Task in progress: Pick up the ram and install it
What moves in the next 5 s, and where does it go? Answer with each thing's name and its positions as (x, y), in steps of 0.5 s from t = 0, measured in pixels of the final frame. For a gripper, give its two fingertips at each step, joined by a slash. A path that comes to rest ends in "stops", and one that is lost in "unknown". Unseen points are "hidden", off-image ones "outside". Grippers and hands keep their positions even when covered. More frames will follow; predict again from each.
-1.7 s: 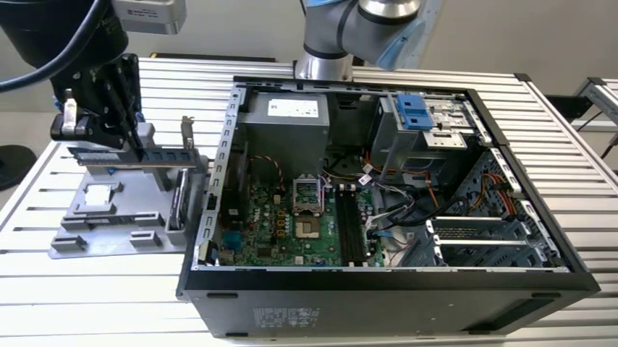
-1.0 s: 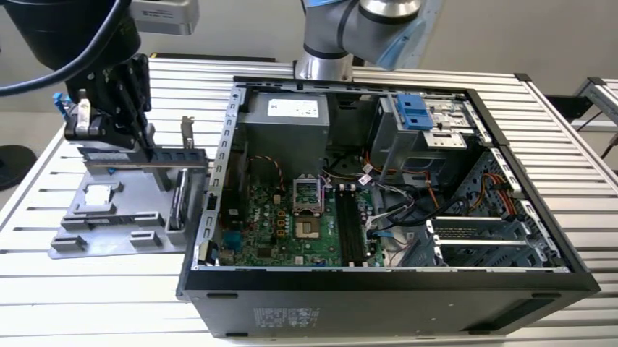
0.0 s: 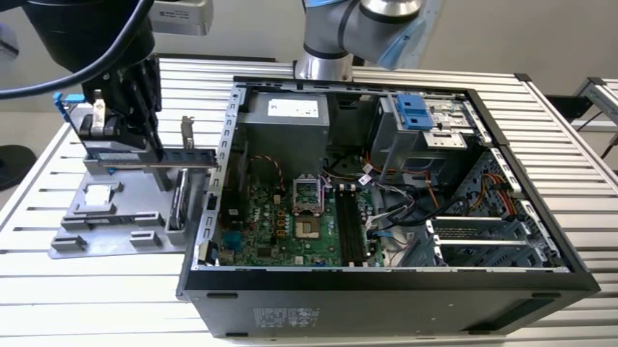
RAM stick: (154, 158) (159, 158) (165, 158) (170, 158) (176, 158) (182, 158) (189, 158) (195, 158) (201, 158) (208, 158) (217, 158)
gripper: (154, 159)/(154, 159) (159, 159)/(159, 159) (165, 159)/(165, 159) (171, 159)/(171, 159) (177, 159)/(177, 159) (183, 159)/(183, 159) (189, 159)/(189, 159) (196, 159)/(196, 159) (203, 159)/(203, 159) (210, 159)/(210, 159) (216, 159)/(216, 159)

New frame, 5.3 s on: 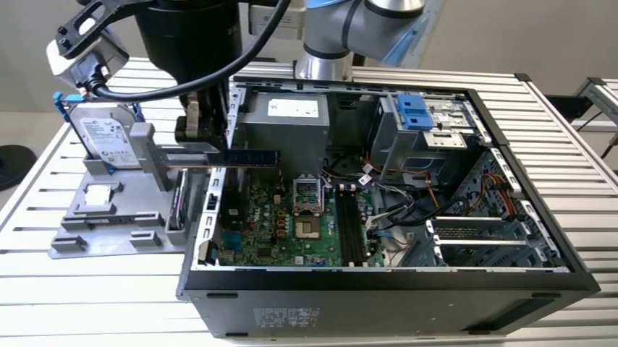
RAM stick: (221, 158) (227, 158) (234, 158) (241, 158) (248, 158) (255, 158) (262, 158) (269, 158) (276, 158) (283, 158) (288, 158)
gripper: (220, 159)/(220, 159) (227, 159)/(227, 159) (233, 159)/(233, 159) (240, 160)/(240, 160) (247, 160)/(247, 160) (255, 160)/(255, 160) (263, 160)/(263, 160) (270, 160)/(270, 160) (277, 160)/(277, 160) (283, 160)/(283, 160) (289, 160)/(289, 160)

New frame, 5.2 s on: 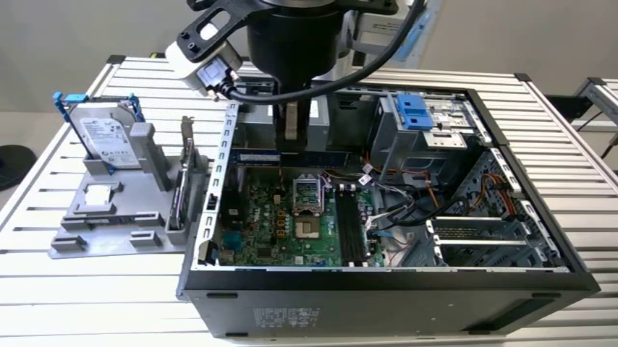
RAM stick: (291, 158) (297, 158) (304, 158) (312, 159) (318, 159) (324, 159) (331, 159) (339, 159) (347, 160) (353, 160) (360, 160)
gripper: (291, 160)/(291, 160) (297, 160)/(297, 160) (304, 161)/(304, 161) (312, 161)/(312, 161) (317, 161)/(317, 161) (324, 161)/(324, 161) (331, 161)/(331, 161) (338, 161)/(338, 161) (345, 161)/(345, 161) (352, 161)/(352, 161) (359, 161)/(359, 161)

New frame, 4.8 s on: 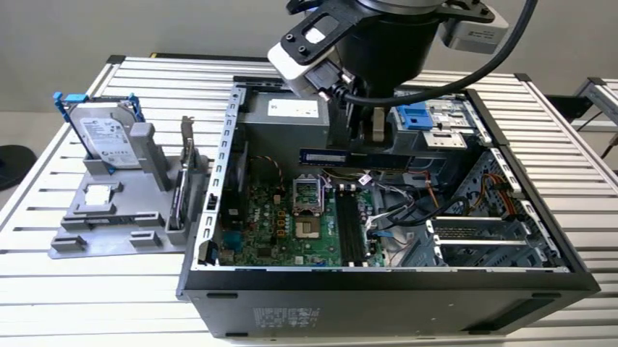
RAM stick: (357, 160) (364, 160) (371, 160) (377, 160) (382, 160) (383, 160) (383, 159) (381, 156) (380, 152) (378, 149) (377, 145)
gripper: (356, 161)/(356, 161) (363, 162)/(363, 162) (369, 162)/(369, 162) (375, 162)/(375, 162) (380, 162)/(380, 162) (381, 162)/(381, 162) (381, 161)/(381, 161) (380, 160)/(380, 160) (378, 157)/(378, 157) (376, 151)/(376, 151) (374, 146)/(374, 146)

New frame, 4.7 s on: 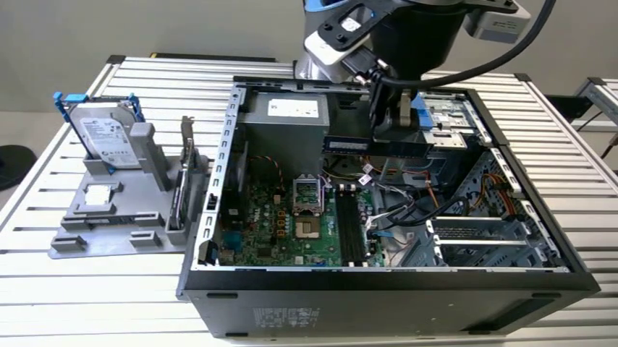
RAM stick: (378, 147) (376, 144) (375, 140) (374, 136) (373, 133) (372, 130) (372, 128) stops
gripper: (375, 149)/(375, 149) (374, 145)/(374, 145) (373, 141)/(373, 141) (372, 137)/(372, 137) (371, 134)/(371, 134) (370, 131)/(370, 131) stops

